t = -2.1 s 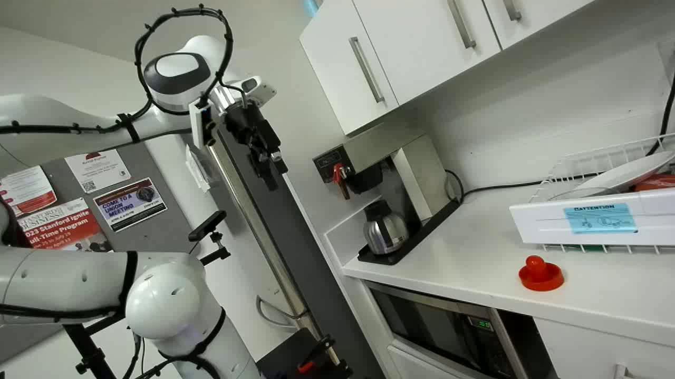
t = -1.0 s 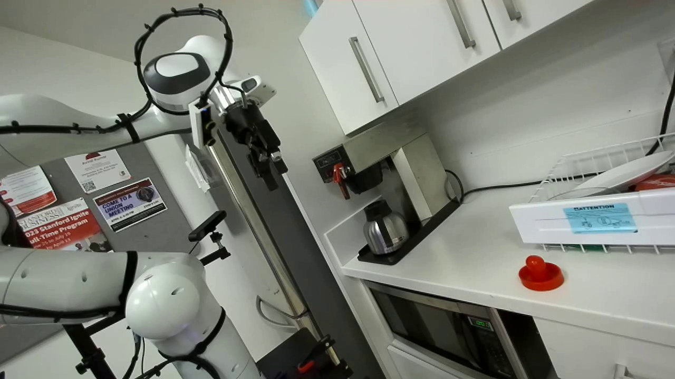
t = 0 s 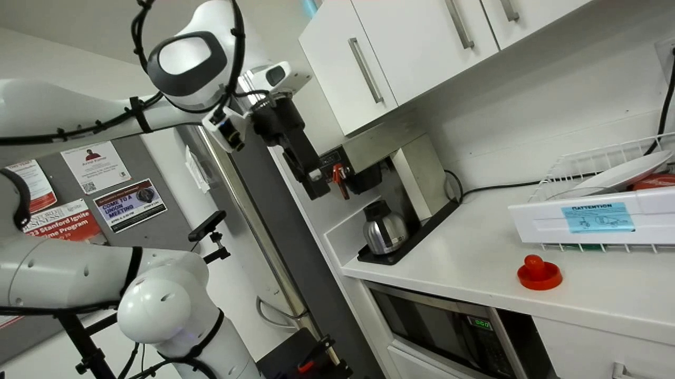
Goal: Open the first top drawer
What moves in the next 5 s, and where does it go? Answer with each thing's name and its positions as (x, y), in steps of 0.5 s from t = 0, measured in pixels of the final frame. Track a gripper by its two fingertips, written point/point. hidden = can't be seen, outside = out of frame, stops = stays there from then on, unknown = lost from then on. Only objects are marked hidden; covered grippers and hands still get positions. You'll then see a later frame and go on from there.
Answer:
gripper: (327, 193)/(318, 197) (393, 272)/(373, 254) (400, 283)/(379, 263) (453, 327)/(428, 280) outside/(466, 312) outside/(467, 313) (544, 362)/(522, 287) outside/(597, 368) outside outside outside

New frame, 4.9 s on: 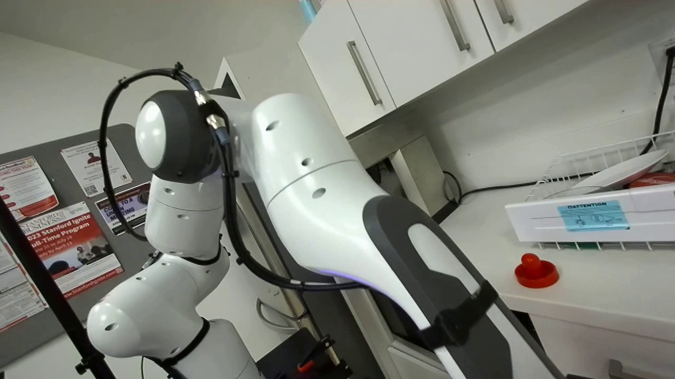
white drawer with metal handle: (614, 358) (614, 358) (614, 358) (614, 358) (614, 358) (614, 358) (613, 358) (609, 358) (605, 359) stops
gripper: outside outside outside outside outside/(673, 375) outside/(668, 360) outside/(673, 376) outside outside outside outside

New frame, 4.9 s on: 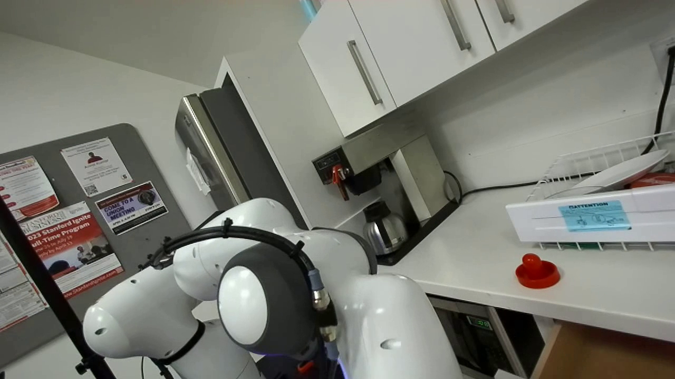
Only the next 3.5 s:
gripper: outside outside outside outside outside outside outside outside/(546, 303)

